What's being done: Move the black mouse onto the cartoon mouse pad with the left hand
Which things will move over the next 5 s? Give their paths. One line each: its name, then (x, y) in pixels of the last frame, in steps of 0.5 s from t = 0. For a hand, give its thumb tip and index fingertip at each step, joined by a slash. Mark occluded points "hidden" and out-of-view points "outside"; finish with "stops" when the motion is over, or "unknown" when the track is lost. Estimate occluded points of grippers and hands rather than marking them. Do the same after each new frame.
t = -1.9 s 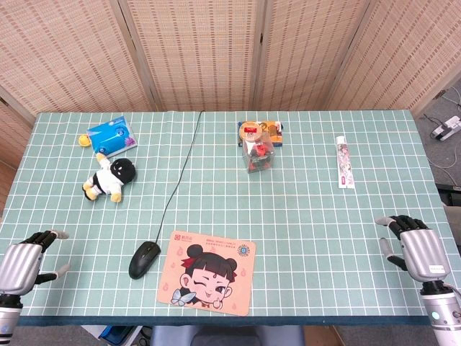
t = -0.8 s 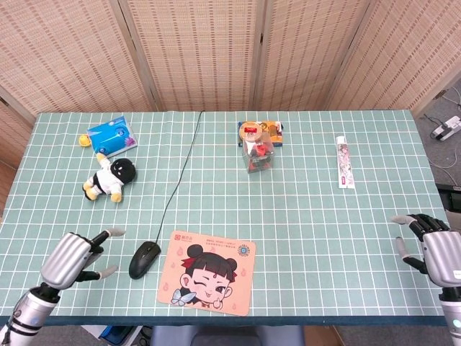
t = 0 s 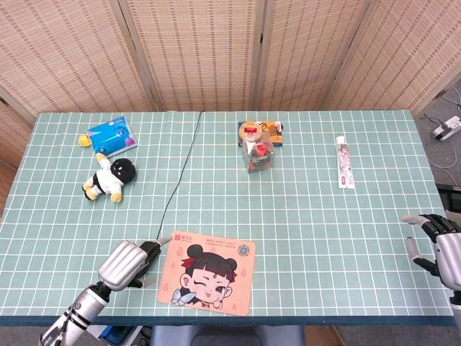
black wired mouse: (144, 259) (144, 259) (144, 259) (136, 250) (133, 247) (133, 247) (133, 247) (137, 248) (153, 253) (174, 261) (186, 267)
left robot hand: (155, 279)/(171, 237) (160, 280)/(179, 239) (148, 273)/(167, 234) (130, 265)/(147, 227) (123, 263)/(137, 228) (129, 260)/(135, 230) (127, 259)/(130, 233) (130, 261)/(132, 236) (145, 267)/(149, 241) (167, 274)/(172, 249) (178, 280)/(186, 253)

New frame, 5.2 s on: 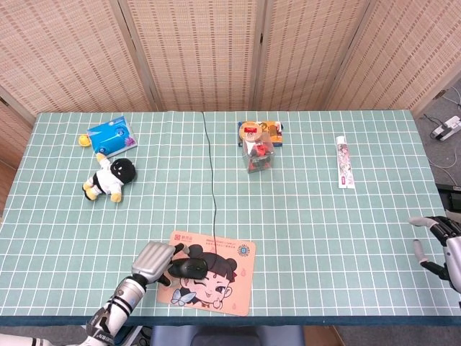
black wired mouse: (187, 268) (187, 264) (187, 264) (188, 265) (193, 272) (198, 275) (200, 276) (200, 276) (201, 276) stops
left robot hand: (178, 282)/(188, 252) (161, 287)/(175, 252) (153, 283)/(169, 254) (154, 287)/(171, 260) (160, 298)/(178, 275) (167, 304)/(185, 282) (172, 306)/(192, 284) (168, 306)/(187, 284) (166, 306)/(185, 285) (172, 306)/(191, 285) (156, 287)/(174, 263)

